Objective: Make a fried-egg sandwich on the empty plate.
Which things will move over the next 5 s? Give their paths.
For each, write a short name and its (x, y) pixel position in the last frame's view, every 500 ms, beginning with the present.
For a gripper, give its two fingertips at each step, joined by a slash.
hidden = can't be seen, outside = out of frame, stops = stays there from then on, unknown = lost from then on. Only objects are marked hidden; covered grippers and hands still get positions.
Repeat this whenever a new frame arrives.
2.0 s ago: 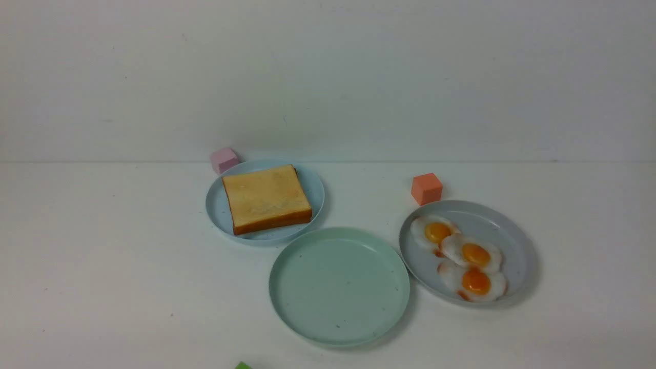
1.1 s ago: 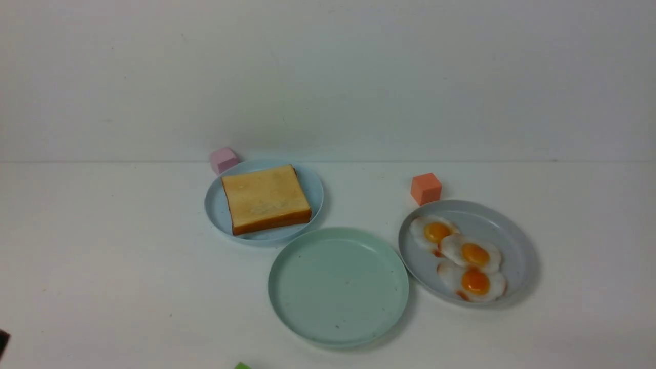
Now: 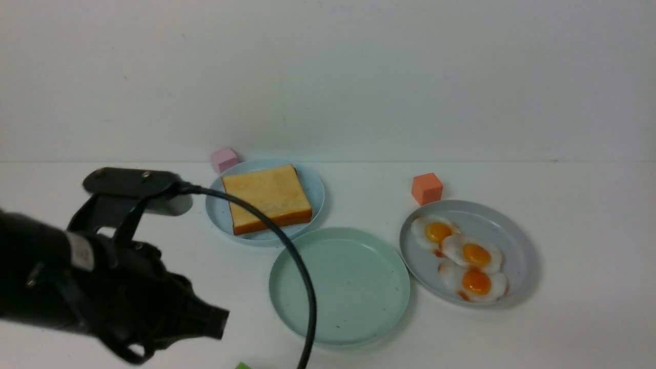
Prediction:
toast slice: (266, 197) (266, 197) (266, 197) (266, 196) (260, 186) (323, 253) (344, 285) (345, 289) stops
robot's left gripper: (201, 324)/(203, 324) (256, 221)/(256, 221) (267, 196)/(276, 205) (264, 207)/(278, 228) (266, 209)/(267, 210) (335, 249)/(337, 252) (354, 285)/(358, 295) (339, 198)/(363, 224) (180, 276)/(180, 276) (124, 305)/(124, 305) (127, 302)/(127, 302)
robot's right gripper: outside outside outside outside outside outside outside outside (503, 266)/(520, 258) (443, 261)/(480, 237) (441, 261)/(466, 242)

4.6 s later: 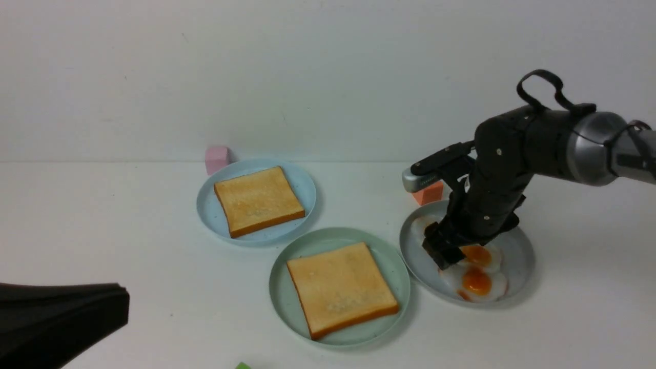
fried egg: (472, 253) (481, 242) (491, 231) (500, 219) (407, 247) (366, 261) (361, 262) (353, 273) (330, 296) stops
robot's left gripper: (124, 303)/(124, 303) (127, 302)/(127, 302) (128, 303)/(128, 303) (127, 302)/(127, 302) (120, 295)/(120, 295) (120, 298)/(120, 298) (120, 298)/(120, 298) (120, 298)/(121, 298) (121, 299)/(122, 300) (175, 315)/(175, 315) (221, 219)/(221, 219)
robot's right gripper: (441, 263)/(476, 240) (442, 259)/(464, 242) (455, 236)/(462, 230) (485, 194)/(489, 191) (346, 239)/(350, 234) (339, 243)/(343, 238) (340, 244)/(344, 239) (331, 251)/(342, 237) (309, 267)/(349, 237) (409, 230)/(429, 215) (591, 233)/(591, 233)

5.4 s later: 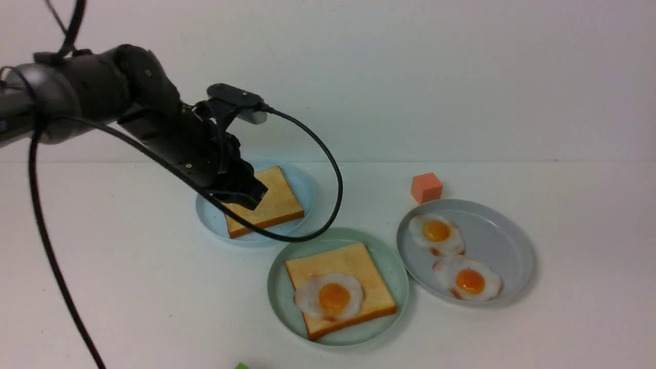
toast slice: (259, 202) (259, 202) (263, 199) (251, 202) (313, 244) (343, 270) (342, 276) stops
robot's left gripper: (253, 201)/(257, 203) (246, 211)/(262, 228) (255, 207)/(266, 227) (257, 219)/(257, 219) (299, 208)/(299, 208) (349, 290)/(349, 290) (346, 293)/(350, 301) (360, 235)/(371, 247) (212, 260)/(212, 260) outside outside

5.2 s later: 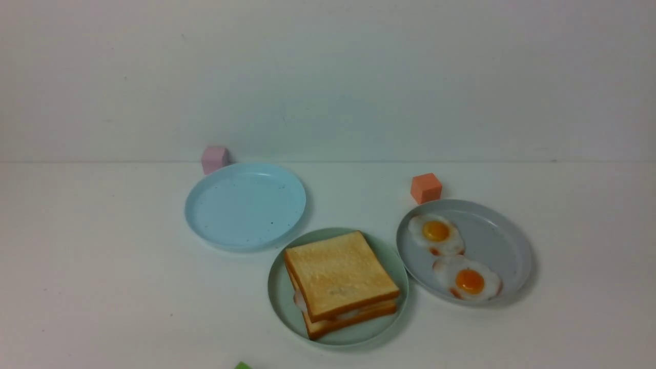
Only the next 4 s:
robot's left gripper: outside outside outside outside (97, 354)/(97, 354) outside stops

